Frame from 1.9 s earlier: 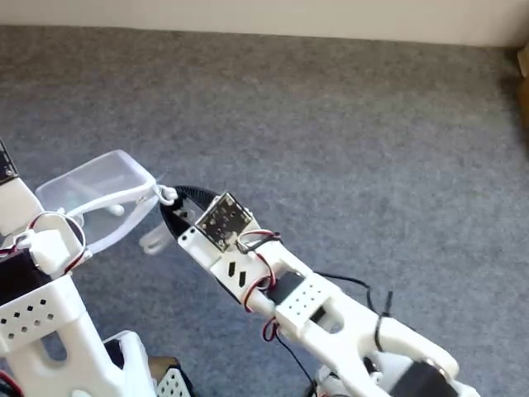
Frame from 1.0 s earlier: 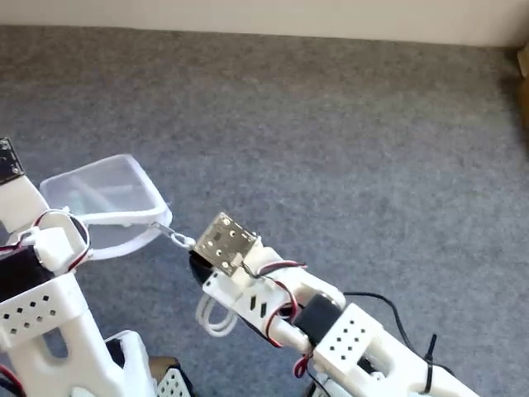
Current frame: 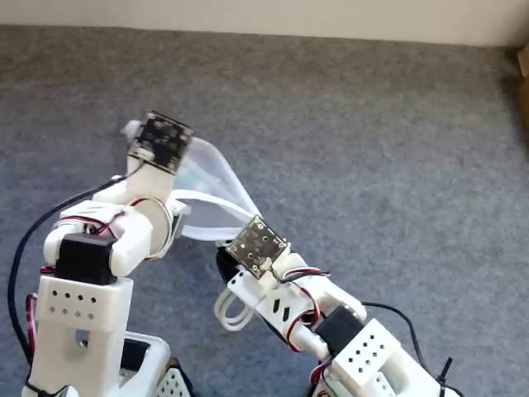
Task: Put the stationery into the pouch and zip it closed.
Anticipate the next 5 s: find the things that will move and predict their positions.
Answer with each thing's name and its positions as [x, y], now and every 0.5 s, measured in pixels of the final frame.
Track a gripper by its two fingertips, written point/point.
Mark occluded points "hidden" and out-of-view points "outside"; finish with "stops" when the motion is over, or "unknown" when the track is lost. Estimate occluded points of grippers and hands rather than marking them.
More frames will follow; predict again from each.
translucent zipper pouch: [193, 184] [195, 179] [184, 203] [188, 200] [197, 184] [192, 176] [197, 166] [202, 157] [214, 150] [250, 156] [286, 162]
left gripper: [164, 192]/[176, 197] [172, 179]/[208, 189] [193, 155]/[236, 159] [188, 156]/[231, 165] [147, 198]/[192, 210] [150, 222]/[191, 232] [155, 202]/[194, 211] [160, 183]/[197, 189] [165, 169]/[202, 174] [174, 176]/[209, 184] [182, 183]/[217, 193]
right gripper: [218, 251]/[229, 242] [217, 251]/[229, 242] [220, 261]/[231, 252] [232, 250]/[243, 241] [239, 229]/[251, 222] [229, 196]/[243, 189] [231, 209]/[244, 202] [233, 223]/[245, 214] [238, 232]/[250, 222] [255, 224]/[270, 216] [273, 216]/[290, 209]

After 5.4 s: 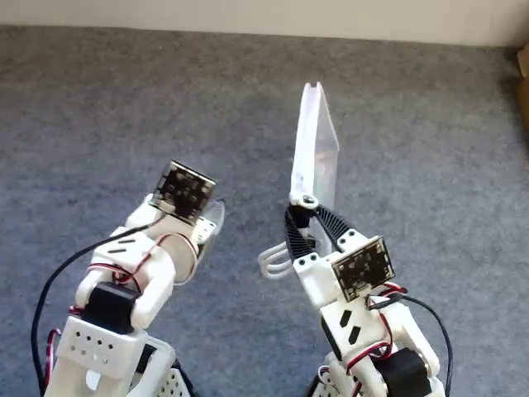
translucent zipper pouch: [315, 167] [286, 189] [261, 232] [265, 232] [270, 225] [280, 215] [282, 212] [283, 201] [284, 196] stops
left gripper: [188, 189]/[223, 201] [138, 178]/[172, 177] [143, 192]/[193, 192] [164, 206]/[212, 214] [188, 223]/[233, 237] [200, 226]/[243, 241] [203, 223]/[245, 238] [211, 233]/[245, 261] [215, 233]/[240, 267] [216, 228]/[232, 264] [219, 215]/[230, 252]
right gripper: [288, 209]/[306, 204] [230, 261]/[242, 254] [212, 325]/[221, 314] [225, 321]/[234, 310] [231, 309]/[241, 299] [241, 272]/[254, 261] [246, 256]/[260, 244] [256, 242]/[271, 230] [260, 237]/[276, 225] [260, 237]/[276, 225] [266, 233]/[282, 221]

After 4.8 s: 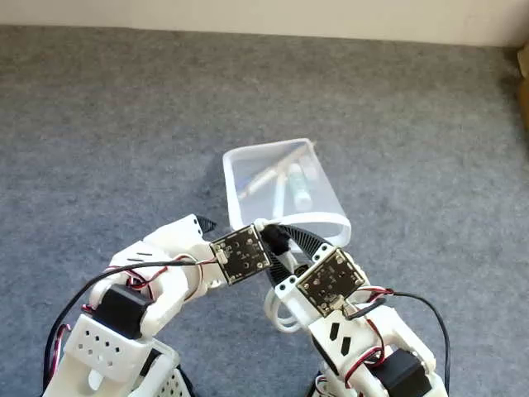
translucent zipper pouch: [284, 196] [287, 193] [288, 192] [293, 188] [294, 180] [285, 178] [268, 185] [262, 193] [258, 196] [254, 197] [249, 199]
left gripper: [217, 225]/[226, 261] [226, 206]/[238, 242] [241, 201]/[251, 232] [253, 204]/[257, 234] [254, 200]/[258, 222] [254, 202]/[257, 211] [242, 210]/[248, 217] [237, 209]/[258, 226] [242, 207]/[258, 222] [243, 209]/[251, 218] [238, 214]/[246, 221]
right gripper: [260, 237]/[276, 225] [269, 231]/[284, 219] [269, 230]/[285, 219] [269, 230]/[285, 219] [286, 218]/[302, 210] [310, 202]/[328, 196] [305, 204]/[323, 197] [290, 215]/[308, 207] [282, 221]/[300, 212] [279, 220]/[297, 211] [287, 208]/[306, 199]

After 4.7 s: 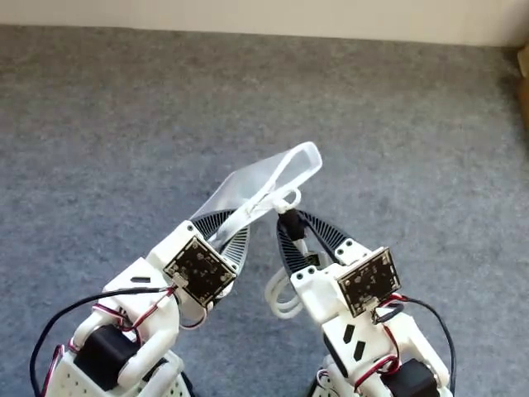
translucent zipper pouch: [252, 197] [247, 200] [246, 201] [245, 202] [247, 198] [247, 196] [248, 198] [246, 199] [245, 200] [241, 205] [238, 210]
left gripper: [241, 210]/[249, 218] [236, 216]/[244, 223] [234, 216]/[242, 224] [232, 217]/[241, 225] [231, 215]/[238, 223] [231, 214]/[242, 224] [234, 213]/[252, 228] [235, 210]/[249, 221] [233, 213]/[244, 221] [230, 220]/[239, 227] [226, 225]/[235, 232]
right gripper: [279, 219]/[297, 210] [293, 200]/[312, 192] [295, 195]/[314, 186] [297, 189]/[317, 181] [310, 178]/[331, 171] [304, 184]/[324, 176] [290, 196]/[308, 189] [282, 200]/[300, 192] [282, 199]/[300, 191] [292, 191]/[312, 180] [297, 188]/[317, 175]

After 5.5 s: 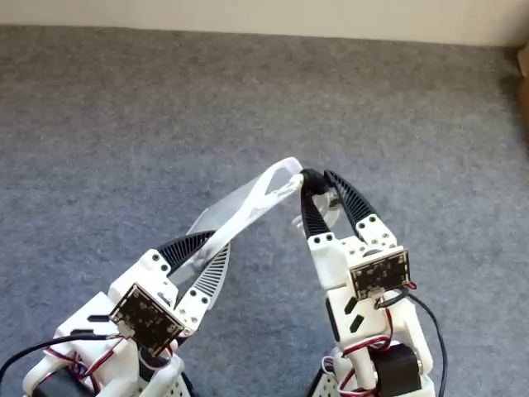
translucent zipper pouch: [233, 218] [225, 233] [208, 246] [197, 250] [197, 250] [183, 239] [177, 195] [187, 170] [210, 190] [216, 223] [222, 234]
left gripper: [220, 231]/[230, 238] [204, 237]/[215, 246] [182, 253]/[193, 265] [164, 254]/[177, 264] [163, 256]/[176, 265] [158, 245]/[171, 253] [158, 203]/[172, 210] [173, 176]/[186, 184] [217, 191]/[232, 203] [248, 214]/[271, 240] [226, 210]/[256, 230]
right gripper: [303, 184]/[326, 170] [323, 181]/[341, 169] [346, 176]/[365, 164] [344, 178]/[363, 163] [347, 177]/[366, 162] [338, 186]/[376, 167] [325, 190]/[374, 170] [319, 189]/[367, 171] [318, 189]/[365, 171] stops

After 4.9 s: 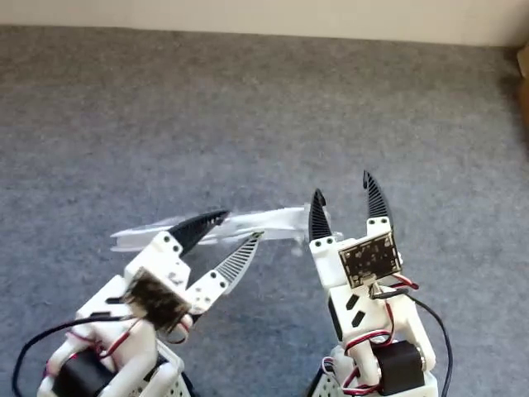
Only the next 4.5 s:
translucent zipper pouch: [219, 229] [234, 252] [249, 275] [264, 298] stops
left gripper: [230, 212]/[262, 232] [210, 204]/[233, 218] [190, 196]/[204, 204] [170, 188]/[174, 190] [169, 221]/[175, 224] [169, 241]/[176, 243] [170, 250]/[177, 252] [171, 259]/[177, 262] [171, 267]/[178, 269] [171, 273]/[178, 276]
right gripper: [318, 189]/[365, 171] [317, 190]/[351, 178] [317, 191]/[336, 184] [316, 192]/[322, 191] [322, 184]/[329, 183] [326, 197]/[332, 196] [327, 224]/[333, 222] [328, 251]/[334, 248] [328, 264]/[335, 261] [329, 267]/[336, 264]

